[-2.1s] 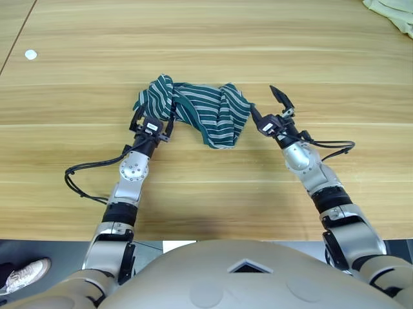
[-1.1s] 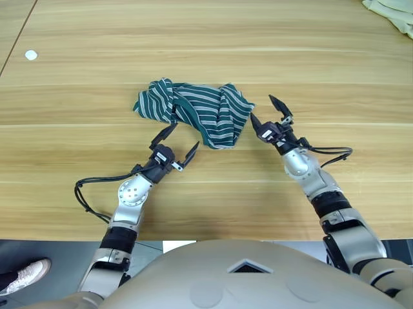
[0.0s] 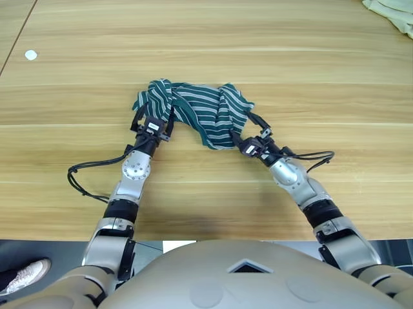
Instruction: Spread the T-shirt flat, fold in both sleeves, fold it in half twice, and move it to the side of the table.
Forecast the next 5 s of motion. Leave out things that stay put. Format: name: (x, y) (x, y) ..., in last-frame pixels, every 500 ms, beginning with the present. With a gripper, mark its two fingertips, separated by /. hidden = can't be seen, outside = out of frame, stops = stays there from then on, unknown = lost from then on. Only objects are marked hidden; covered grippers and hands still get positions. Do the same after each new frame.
green striped T-shirt: (196, 111) (194, 110) (192, 110) (191, 110) (199, 110) (237, 112) (249, 112) stops
left gripper: (146, 103)/(174, 109) (131, 102)/(161, 105) (113, 106)/(142, 105) (96, 113)/(122, 106) (83, 109)/(108, 98) (83, 93)/(111, 84) (145, 89)/(171, 101) (194, 109)/(216, 124) (210, 123)/(230, 134) (214, 121)/(225, 128) (216, 120)/(220, 123)
right gripper: (230, 130)/(247, 112) (235, 128)/(251, 110) (238, 126)/(254, 108) (237, 124)/(253, 105) (236, 120)/(247, 98) (282, 113)/(296, 91) (263, 88)/(286, 66) (254, 68)/(283, 48) (260, 65)/(288, 47) (260, 70)/(287, 53) (257, 75)/(283, 58)

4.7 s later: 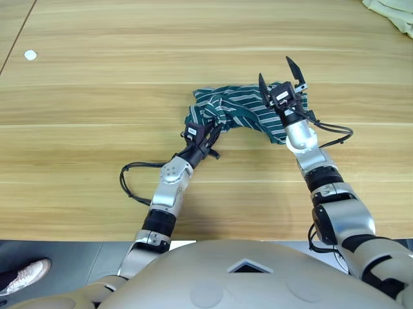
green striped T-shirt: (250, 112) (250, 109) (227, 121) (221, 125) (219, 126) (219, 126) (212, 131) (212, 131) (210, 130) stops
left gripper: (216, 120)/(221, 124) (216, 120)/(219, 122) (168, 126)/(172, 129) (161, 128)/(166, 134) (134, 114)/(154, 129) (144, 65)/(165, 85) (197, 141)/(196, 169) (156, 90)/(172, 116) (164, 106)/(178, 130) (172, 122)/(183, 145) (177, 133)/(185, 154)
right gripper: (260, 73)/(286, 56) (256, 76)/(281, 60) (262, 82)/(286, 64) (248, 107)/(266, 86) (246, 117)/(260, 94) (230, 115)/(243, 91) (240, 105)/(256, 82) (247, 111)/(263, 89) (242, 118)/(258, 93) (237, 125)/(253, 97) (237, 152)/(250, 126)

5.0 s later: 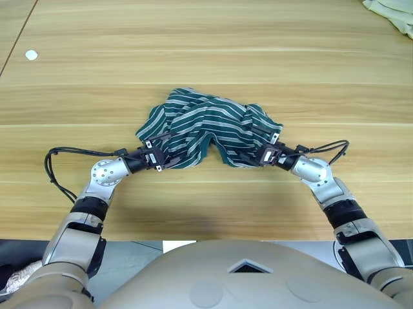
green striped T-shirt: (208, 129) (216, 118) (214, 120) (214, 119) (214, 118) (216, 121) (230, 136) (232, 138) stops
left gripper: (177, 133)/(185, 154) (164, 114)/(173, 136) (152, 88)/(170, 112) (153, 105)/(164, 126) (164, 128)/(167, 147) (174, 131)/(184, 152) (153, 129)/(166, 150) (160, 154)/(164, 173) (171, 149)/(172, 168) (176, 150)/(175, 162) (181, 153)/(180, 159)
right gripper: (237, 152)/(250, 126) (250, 126)/(265, 105) (260, 86)/(286, 62) (273, 110)/(291, 87) (283, 129)/(295, 107) (224, 115)/(230, 90) (228, 142)/(233, 117) (260, 83)/(288, 52) (284, 72)/(319, 41) (296, 76)/(332, 49) (301, 113)/(326, 88)

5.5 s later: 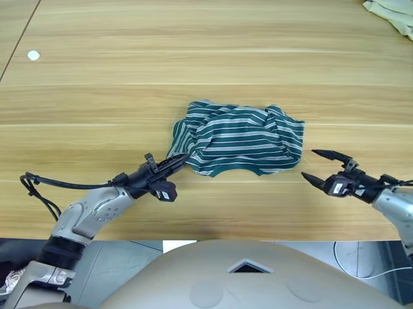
left gripper: (189, 154)/(188, 157) (184, 150)/(185, 158) (179, 148)/(180, 164) (180, 153)/(179, 162) (182, 152)/(178, 160) (186, 153)/(183, 163) (186, 153)/(185, 160) (179, 142)/(178, 149) (192, 153)/(190, 157) (187, 149)/(186, 153) (181, 142)/(180, 146)
right gripper: (301, 172)/(311, 150) (295, 175)/(303, 153) (292, 172)/(301, 150) (291, 171)/(299, 150) (289, 170)/(298, 149) (288, 170)/(297, 149) (287, 169)/(297, 148) (286, 168)/(295, 146) (285, 167)/(294, 144) (284, 164)/(291, 141) (294, 160)/(300, 137)

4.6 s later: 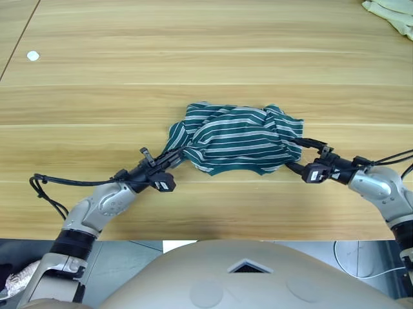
green striped T-shirt: (235, 139) (236, 138) (235, 138) (235, 139) (240, 139) (259, 135) (231, 78) (210, 39) (219, 74) (229, 109) (232, 115)
left gripper: (185, 147)/(184, 152) (179, 140)/(178, 144) (171, 133)/(171, 136) (173, 134)/(173, 137) (168, 133)/(169, 136) (149, 118)/(152, 121) (136, 78)/(140, 80) (129, 51)/(133, 53) (139, 74)/(147, 82) (149, 97)/(162, 110) (162, 93)/(172, 110)
right gripper: (284, 163)/(290, 140) (293, 161)/(300, 138) (290, 165)/(295, 142) (281, 171)/(281, 152) (296, 154)/(295, 150) (355, 87)/(358, 83) (326, 40)/(329, 37) (303, 14)/(307, 11) (306, 72)/(312, 66) (308, 131)/(318, 120) (299, 132)/(308, 120)

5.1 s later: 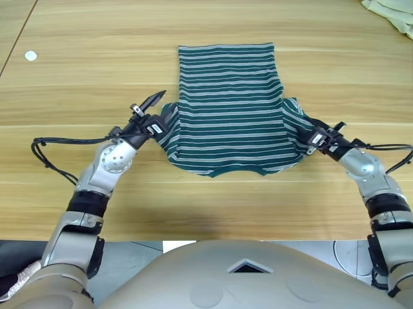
green striped T-shirt: (232, 114) (244, 115) (245, 115) (246, 115) (246, 115) (247, 115) (248, 114) (249, 114) (246, 117) (242, 120) (240, 122)
left gripper: (166, 90)/(174, 108) (133, 109)/(144, 121) (171, 146)/(172, 156) (172, 138)/(172, 146) (173, 130)/(173, 135) (182, 125)/(181, 129) (194, 121)/(194, 126) (205, 119)/(205, 123) (204, 128)/(205, 136) (203, 136)/(204, 149) (202, 142)/(204, 159)
right gripper: (296, 128)/(304, 116) (306, 92)/(319, 81) (301, 64)/(316, 53) (302, 71)/(317, 61) (304, 78)/(318, 68) (303, 82)/(317, 73) (301, 85)/(314, 76) (300, 88)/(313, 79) (311, 88)/(324, 78) (323, 88)/(336, 78) (332, 89)/(344, 77)

